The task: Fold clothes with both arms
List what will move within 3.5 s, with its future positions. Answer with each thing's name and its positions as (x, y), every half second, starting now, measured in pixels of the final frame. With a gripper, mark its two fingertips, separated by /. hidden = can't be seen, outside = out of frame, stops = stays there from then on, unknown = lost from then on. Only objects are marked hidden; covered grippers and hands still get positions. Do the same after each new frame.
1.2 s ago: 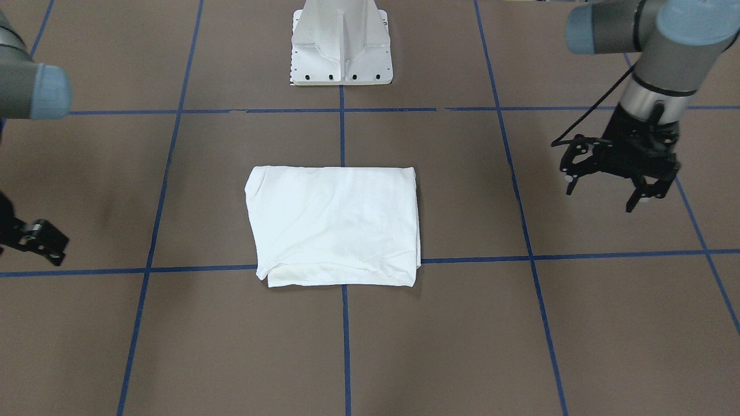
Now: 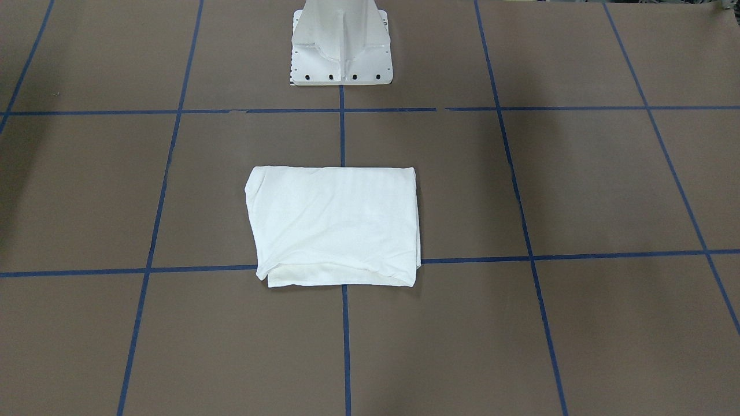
robot's left gripper: outside outside/(739, 113) outside outside stops

